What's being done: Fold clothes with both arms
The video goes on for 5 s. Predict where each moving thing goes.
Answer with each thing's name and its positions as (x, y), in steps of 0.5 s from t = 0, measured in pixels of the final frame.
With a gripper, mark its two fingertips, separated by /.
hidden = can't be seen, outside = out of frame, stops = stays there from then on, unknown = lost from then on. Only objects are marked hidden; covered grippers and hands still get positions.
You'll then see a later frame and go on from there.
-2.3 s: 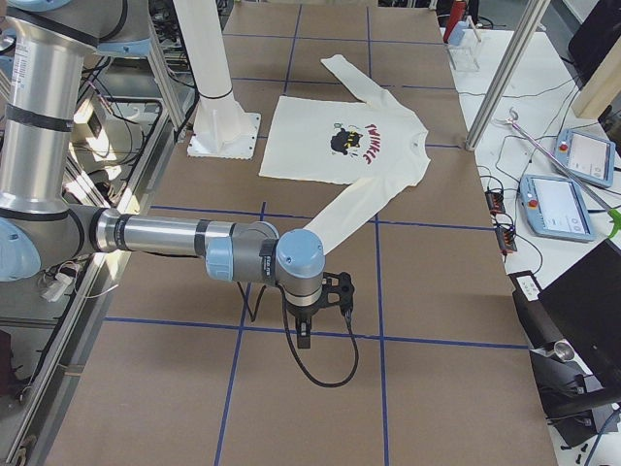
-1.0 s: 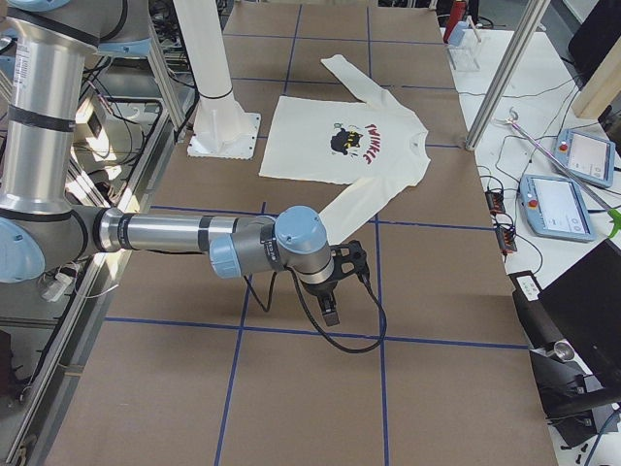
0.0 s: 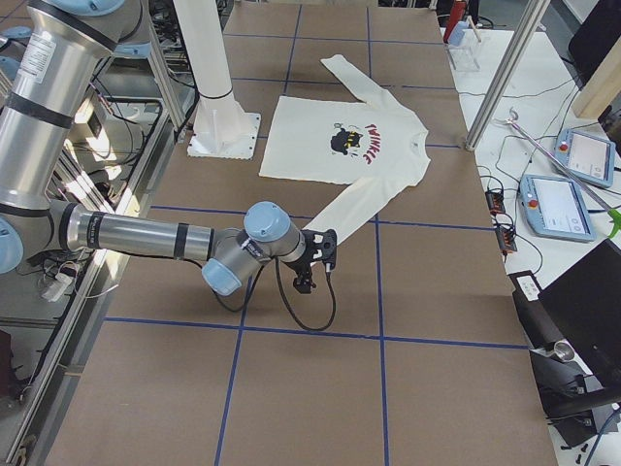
robot's right gripper: (315, 254)/(313, 284) (312, 244)/(308, 270) (307, 254)/(304, 274) (306, 258)/(303, 276) (306, 258)/(304, 273) (307, 261)/(306, 273) (308, 263)/(308, 263) (317, 237)/(317, 238) (355, 191)/(355, 192) (382, 127)/(382, 127) (392, 93)/(392, 93)

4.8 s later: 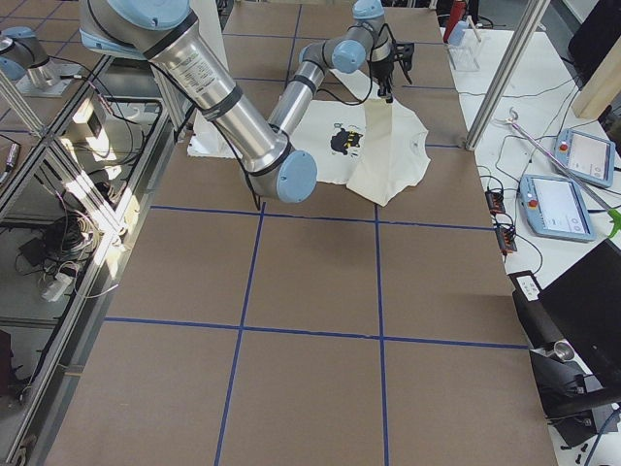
robot's left gripper: outside outside outside outside outside (365, 9)/(353, 14) (346, 31)/(335, 37) (335, 43)/(324, 51) (329, 52)/(320, 59) (327, 57)/(319, 63) (328, 58)/(321, 63)
robot's right gripper: (390, 102)/(390, 102) (383, 93)/(383, 93) (382, 84)/(380, 87) (388, 72)/(382, 86) (397, 88)/(391, 102) (405, 125)/(405, 142) (386, 176)/(392, 199) (360, 213)/(367, 240) (351, 223)/(359, 251) stops

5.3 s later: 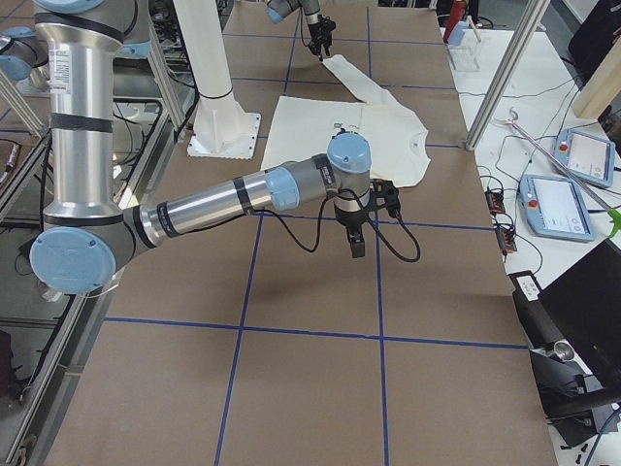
robot's left gripper: (328, 58)/(321, 63) (327, 60)/(321, 64) (325, 62)/(325, 62) (332, 60)/(332, 60) (359, 58)/(359, 58) (378, 63)/(378, 63) (381, 89)/(381, 89) (367, 129)/(367, 129) (364, 143)/(364, 143) (361, 149)/(357, 154) (363, 139)/(352, 149)

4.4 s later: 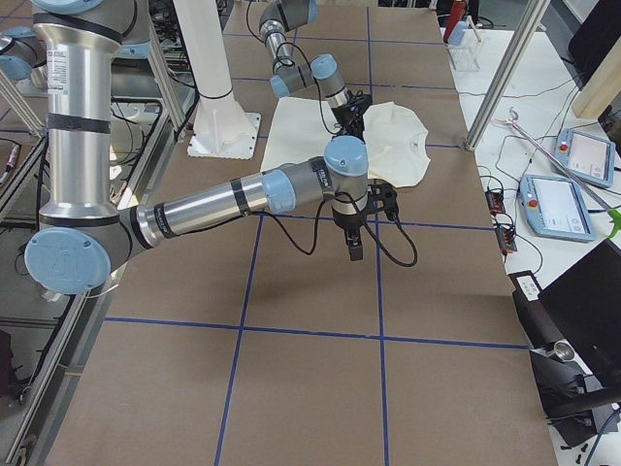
robot's left gripper: (362, 148)/(361, 149) (361, 144)/(351, 155) (372, 111)/(359, 120) (383, 69)/(369, 78) (385, 51)/(370, 60) stops
robot's right gripper: (348, 228)/(355, 257) (351, 223)/(358, 251) (358, 195)/(370, 220) (363, 159)/(371, 179) (356, 139)/(361, 153) (358, 141)/(360, 148) (357, 141)/(359, 146) (358, 145)/(360, 150) (357, 149)/(360, 153) (361, 149)/(362, 149) (374, 152)/(374, 152)

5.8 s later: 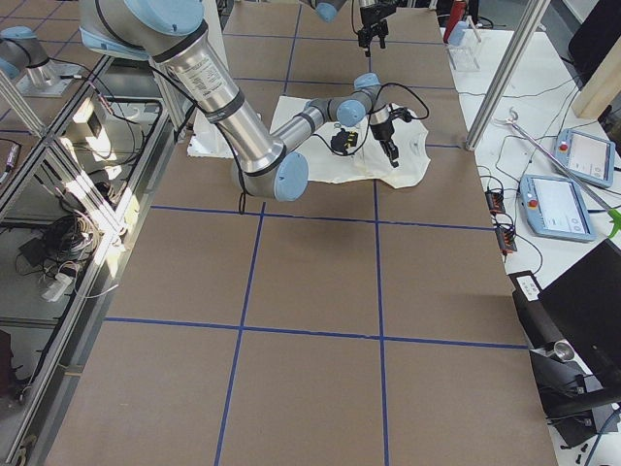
robot's left gripper: (382, 51)/(368, 58) (381, 51)/(368, 59) (365, 53)/(355, 60) (330, 70)/(324, 77) (296, 86)/(294, 92) (286, 92)/(285, 98) (286, 95)/(285, 100) (285, 96)/(285, 101) (285, 97)/(284, 102) (282, 99)/(282, 102) (280, 101)/(280, 101)
robot's right gripper: (394, 166)/(395, 167) (390, 151)/(395, 162) (357, 142)/(354, 160) (300, 136)/(292, 156) (277, 138)/(267, 156) (275, 140)/(265, 158) stops

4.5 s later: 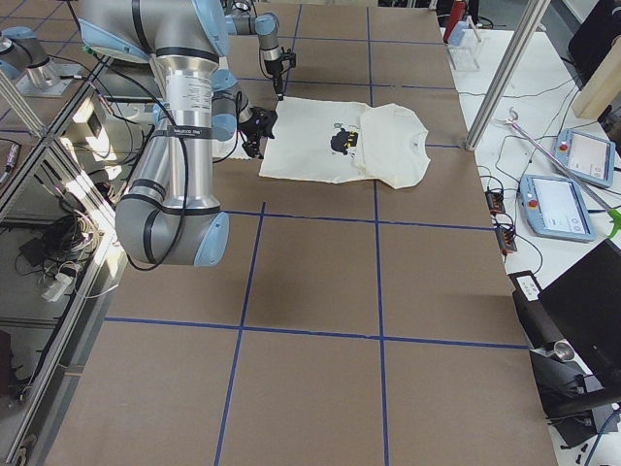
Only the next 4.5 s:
white long-sleeve cat shirt: (346, 143) (346, 143) (346, 143) (346, 143) (346, 143) (346, 143) (346, 142) (344, 140) (340, 138) (335, 136)
robot's left gripper: (282, 99)/(282, 102) (280, 101)/(280, 101) (280, 100)/(280, 101) (279, 99)/(279, 100) (279, 99)/(279, 100) (279, 99)/(279, 100) (279, 99)/(279, 99) (274, 85)/(274, 85) (263, 49)/(263, 50) (290, 52)/(290, 52)
robot's right gripper: (273, 140)/(263, 158) (273, 140)/(263, 159) (271, 149)/(261, 165) (267, 164)/(259, 176) (264, 168)/(257, 178) (263, 171)/(260, 175) (263, 174)/(263, 174) (259, 154)/(259, 154) (246, 132)/(246, 132) (272, 124)/(272, 124)

